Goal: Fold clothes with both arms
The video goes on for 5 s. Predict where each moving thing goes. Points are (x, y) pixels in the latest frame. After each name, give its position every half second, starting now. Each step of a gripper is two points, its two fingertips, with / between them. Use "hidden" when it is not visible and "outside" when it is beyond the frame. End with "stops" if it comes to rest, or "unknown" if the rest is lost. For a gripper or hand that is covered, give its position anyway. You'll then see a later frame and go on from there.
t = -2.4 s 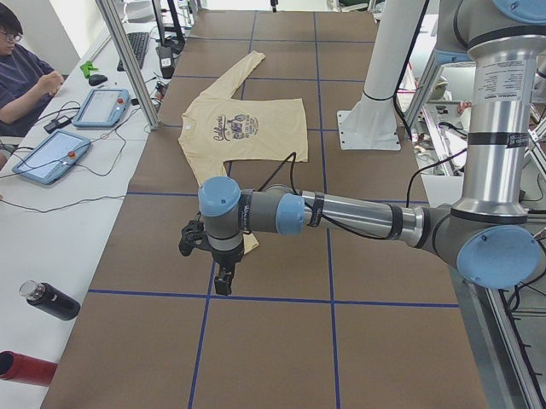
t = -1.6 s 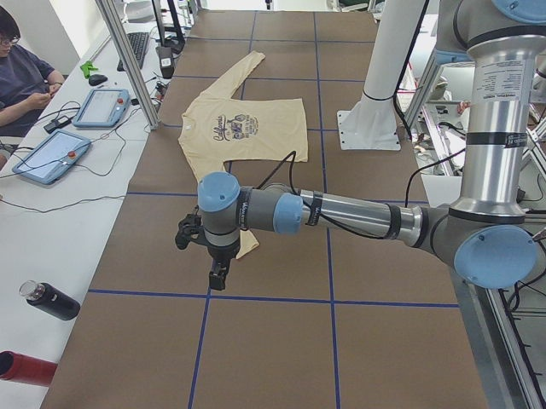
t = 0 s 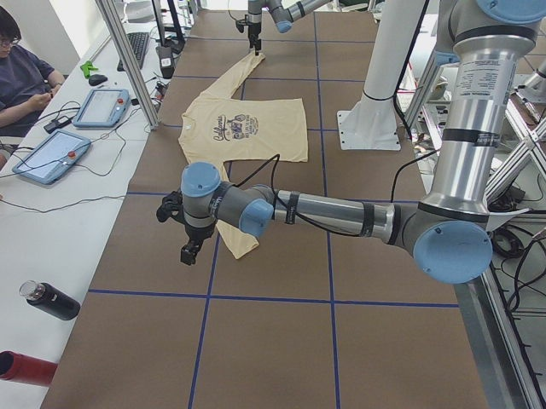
robot's right gripper: (257, 56)/(252, 49) (258, 54)/(254, 47) (257, 54)/(253, 47) (256, 55)/(253, 49) (256, 56)/(253, 51) (256, 56)/(254, 51) (254, 55)/(254, 54) (249, 50)/(248, 50) (237, 50)/(237, 49) (225, 55)/(225, 55) (214, 73)/(214, 73)

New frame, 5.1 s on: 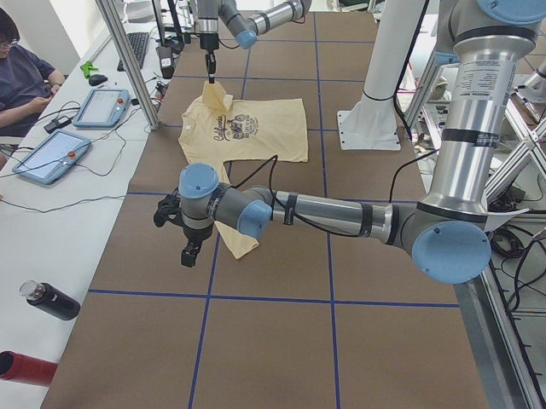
robot's left gripper: (191, 263)/(204, 237) (191, 268)/(203, 242) (189, 274)/(200, 248) (185, 271)/(196, 245) (186, 261)/(195, 235) (210, 247)/(213, 223) (234, 248)/(235, 225) (240, 258)/(240, 236) (242, 260)/(242, 242) (242, 256)/(242, 247) (241, 247)/(241, 245)
robot's right gripper: (212, 82)/(212, 82) (211, 111)/(211, 110) (217, 125)/(217, 124) (217, 128)/(216, 122) (212, 121)/(214, 111) (220, 97)/(221, 86) (231, 68)/(230, 58) (236, 61)/(235, 51) stops

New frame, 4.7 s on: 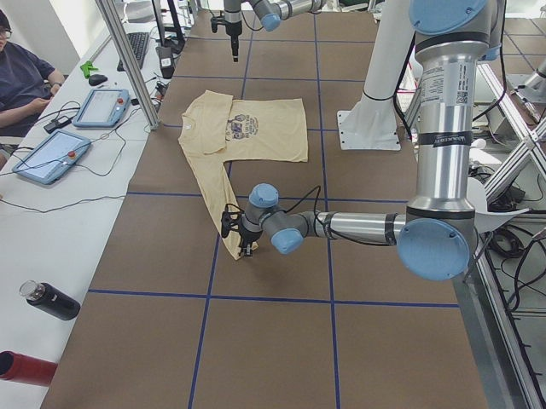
pale yellow long-sleeve shirt: (235, 143) (236, 142) (237, 140) (238, 137) (240, 133) stops
robot's left gripper: (242, 255)/(242, 247) (241, 239)/(241, 239) (239, 194)/(239, 194) (221, 124)/(221, 124) (231, 76)/(231, 76) (235, 87)/(235, 87) (246, 90)/(246, 90) (252, 93)/(250, 78) (257, 100)/(254, 81) (265, 106)/(263, 86) (268, 107)/(266, 87)
robot's right gripper: (236, 62)/(236, 52) (237, 62)/(237, 52) (238, 56)/(237, 46) (242, 48)/(240, 38) (244, 44)/(243, 34) (244, 44)/(243, 34) (244, 44)/(244, 35) (246, 46)/(246, 38) (258, 56)/(258, 48) (277, 80)/(277, 71) (296, 98)/(294, 88)

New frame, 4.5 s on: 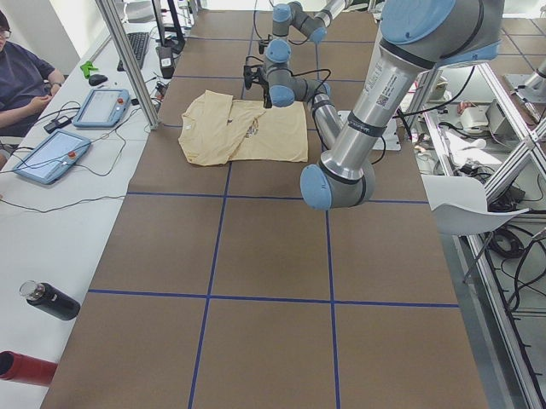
robot's left gripper: (265, 106)/(264, 87) (268, 107)/(266, 87) (267, 107)/(266, 87) (268, 107)/(266, 87) (268, 106)/(266, 87) (268, 109)/(266, 89) (279, 129)/(276, 111) (297, 148)/(293, 134) (302, 159)/(298, 147) (305, 162)/(302, 153) (304, 159)/(303, 157)
robot's right gripper: (279, 82)/(279, 74) (297, 99)/(295, 89) (299, 106)/(297, 96) (299, 105)/(298, 97) (299, 101)/(299, 100) (299, 99)/(299, 99) stops

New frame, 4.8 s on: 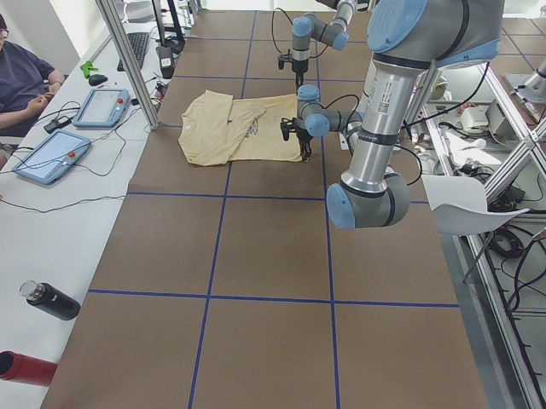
pale yellow long-sleeve shirt: (241, 129) (241, 127) (241, 124) (242, 125) (242, 125) (238, 126) (232, 128) (227, 129) stops
robot's left gripper: (304, 161)/(303, 155) (304, 154)/(304, 154) (307, 141)/(307, 141) (319, 133)/(319, 133) (306, 127)/(306, 127) (264, 123)/(264, 123) (216, 124)/(216, 123) (200, 140)/(200, 139) (205, 142)/(205, 142) (204, 143)/(204, 139) (198, 148)/(199, 130)
robot's right gripper: (299, 95)/(299, 95) (298, 95)/(298, 95) (301, 89)/(301, 88) (310, 80)/(310, 80) (296, 78)/(296, 78) (260, 69)/(260, 69) (226, 74)/(226, 74) (215, 83)/(215, 83) (216, 88)/(216, 87) (215, 89)/(217, 86) (224, 87)/(227, 80)

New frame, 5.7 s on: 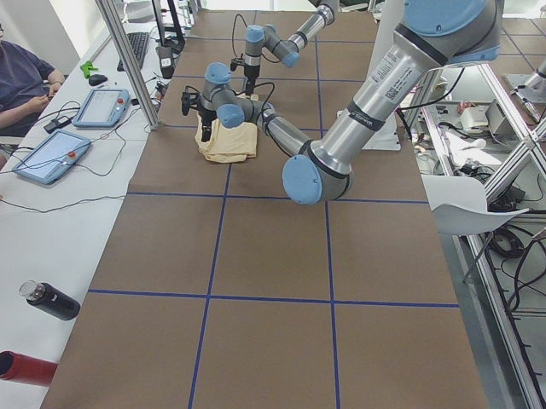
pale yellow long-sleeve shirt: (227, 129) (227, 129) (227, 129) (228, 128) (231, 128) (246, 121) (267, 116) (284, 112) stops
robot's left gripper: (204, 141)/(204, 124) (205, 140)/(205, 122) (205, 141)/(205, 123) (205, 141)/(206, 124) (205, 141)/(206, 123) (207, 141)/(207, 123) (210, 144)/(210, 126) (224, 146)/(224, 128) (271, 137)/(268, 119) (281, 140)/(277, 125) (276, 145)/(272, 131)
robot's right gripper: (248, 101)/(251, 93) (251, 103)/(254, 96) (253, 103)/(255, 96) (254, 102)/(255, 99) (260, 97)/(260, 97) (282, 96)/(282, 95) (321, 91)/(321, 91) (326, 93)/(326, 87) (300, 84)/(302, 76) (289, 80)/(292, 72) (288, 80)/(291, 73)

